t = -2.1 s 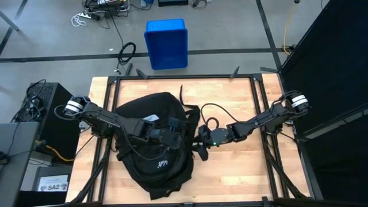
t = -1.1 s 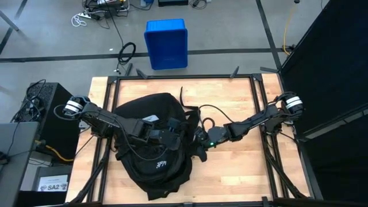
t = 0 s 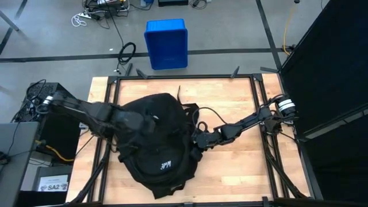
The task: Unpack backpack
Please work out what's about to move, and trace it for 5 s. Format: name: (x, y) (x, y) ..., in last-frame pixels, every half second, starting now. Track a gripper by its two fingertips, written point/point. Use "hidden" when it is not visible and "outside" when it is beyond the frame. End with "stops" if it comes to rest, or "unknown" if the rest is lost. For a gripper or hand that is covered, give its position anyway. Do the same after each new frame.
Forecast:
black backpack: (158, 143) (157, 143) (156, 143) (156, 142) (156, 141) (156, 142) (156, 145) (158, 149) (160, 153) stops
robot's left gripper: (163, 122)/(163, 122) (165, 153)/(165, 153) (173, 169)/(172, 173) (181, 164)/(180, 175) (179, 153)/(179, 154) (165, 122)/(165, 122) (159, 106)/(159, 106) (161, 133)/(161, 133) (155, 151)/(155, 151) (154, 156)/(154, 156) (153, 155)/(153, 155)
robot's right gripper: (192, 150)/(192, 150) (189, 149)/(189, 149) (188, 149)/(188, 148) (186, 148)/(187, 147) (186, 148)/(187, 147) (189, 153)/(189, 153) (194, 156)/(195, 156) (196, 165)/(196, 164) (191, 176)/(191, 171) (196, 163)/(197, 157) (189, 178)/(185, 170)

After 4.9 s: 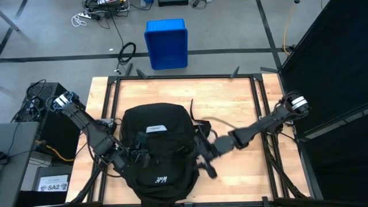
black backpack: (159, 153) (159, 153) (159, 153) (159, 152) (158, 151) (154, 147) (154, 147) (154, 147) (153, 143) (152, 139) (152, 139)
robot's left gripper: (153, 155)/(153, 155) (154, 156)/(154, 156) (154, 156)/(154, 156) (154, 157)/(154, 157) (152, 162)/(152, 162) (151, 169)/(151, 170) (152, 168)/(150, 177) (152, 170)/(150, 181) (153, 159)/(153, 167) (151, 159)/(151, 159) (151, 149)/(151, 149)
robot's right gripper: (188, 170)/(186, 163) (189, 173)/(188, 167) (188, 178)/(185, 171) (183, 172)/(181, 163) (177, 158)/(177, 158) (168, 148)/(168, 148) (168, 149)/(168, 149) (168, 148)/(168, 148) (168, 149)/(168, 149) (170, 151)/(170, 151) (172, 160)/(172, 151)

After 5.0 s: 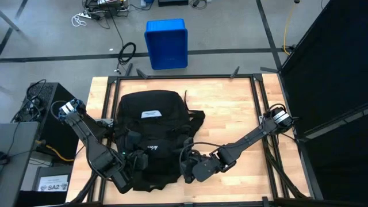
black backpack: (152, 139) (152, 141) (154, 145) (155, 156) (154, 163) (155, 161) (157, 159) (158, 157) stops
gray notebook with yellow spine: hidden hidden (164, 145) (163, 161) (162, 172) (163, 169) (164, 166) (165, 162) (165, 159) stops
robot's left gripper: (151, 149)/(151, 149) (152, 149)/(152, 149) (151, 147)/(151, 147) (151, 146)/(151, 146) (154, 133)/(154, 133) (161, 117)/(161, 117) (162, 115)/(162, 115) (160, 107)/(160, 114) (160, 130)/(158, 139) (163, 133)/(163, 142) (165, 129)/(165, 137)
robot's right gripper: (172, 160)/(172, 151) (166, 143)/(167, 129) (167, 146)/(167, 145) (166, 166)/(166, 166) (165, 172)/(165, 172) (166, 164)/(166, 164) (169, 143)/(169, 143) (171, 137)/(171, 137) (170, 136)/(170, 136) (169, 137)/(169, 137) (170, 142)/(170, 141)

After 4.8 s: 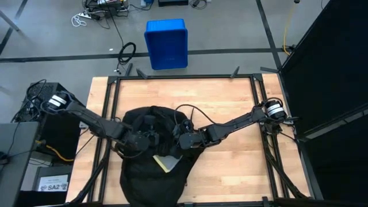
black backpack: (159, 154) (158, 154) (158, 154) (160, 150) (161, 145) (162, 140) (161, 138) (162, 139) (163, 139) (163, 140) (163, 144)
gray notebook with yellow spine: (165, 158) (165, 157) (166, 157) (166, 152) (166, 146) (166, 141) (165, 141) (166, 142) (168, 143) (168, 143) (168, 147)
robot's left gripper: (164, 128)/(164, 137) (164, 131)/(164, 137) (163, 131)/(163, 135) (164, 127)/(164, 128) (162, 110)/(162, 110) (159, 103)/(159, 103) (150, 96)/(150, 96) (141, 88)/(141, 88) (146, 88)/(146, 89) (140, 90)/(140, 91) (141, 89)/(141, 90)
robot's right gripper: (169, 138)/(169, 138) (171, 148)/(171, 145) (175, 155)/(176, 146) (182, 164)/(182, 164) (191, 173)/(191, 173) (197, 174)/(197, 174) (199, 177)/(199, 177) (199, 178)/(199, 178) (198, 179)/(198, 179) (196, 180)/(196, 179) (189, 191)/(189, 190)

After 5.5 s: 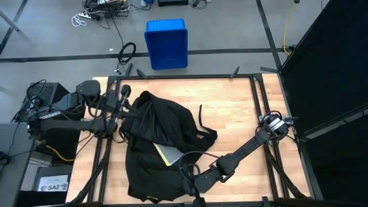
black backpack: (163, 147) (165, 140) (168, 133) (169, 127) (168, 129) (170, 130) (170, 130) (170, 130) (170, 128) (167, 135) (166, 136)
gray notebook with yellow spine: (167, 151) (170, 142) (174, 133) (178, 125) (177, 125) (178, 126) (178, 126) (178, 126) (178, 124) (175, 131) (175, 133)
robot's left gripper: (142, 113)/(142, 114) (147, 121)/(147, 122) (148, 135)/(148, 136) (152, 129)/(152, 130) (154, 138)/(154, 138) (159, 145)/(159, 145) (160, 147)/(160, 148) stops
robot's right gripper: (178, 193)/(178, 193) (172, 145)/(172, 145) (173, 116)/(173, 116) (166, 141)/(166, 141) (168, 149)/(168, 149) (174, 144)/(174, 144) (170, 140)/(170, 137) (176, 135)/(178, 128) (178, 129)/(178, 128) (169, 132)/(169, 132) (166, 141)/(166, 141)

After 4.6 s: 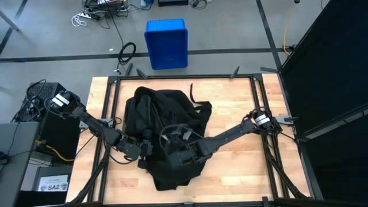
black backpack: (166, 136) (166, 136) (166, 136) (167, 134) (169, 130) (169, 130) (169, 130) (169, 128) stops
gray notebook with yellow spine: (175, 133) (175, 133) (175, 133) (176, 131) (178, 127) (178, 126) (178, 126) (179, 124) stops
robot's left gripper: (160, 150)/(160, 151) (160, 149)/(160, 150) (162, 147)/(162, 148) (163, 140)/(162, 147) (165, 135)/(164, 143) (169, 135)/(167, 142) (170, 129)/(168, 136) (171, 129)/(169, 134) (170, 125)/(170, 125) (170, 129)/(170, 129) (173, 131)/(173, 132)
robot's right gripper: (167, 134)/(167, 134) (170, 142)/(170, 142) (174, 149)/(175, 144) (172, 151)/(173, 141) (172, 149)/(173, 141) (171, 149)/(173, 141) (176, 146)/(177, 139) (175, 145)/(177, 140) (176, 145)/(177, 140) (184, 141)/(185, 136) (183, 143)/(184, 136)

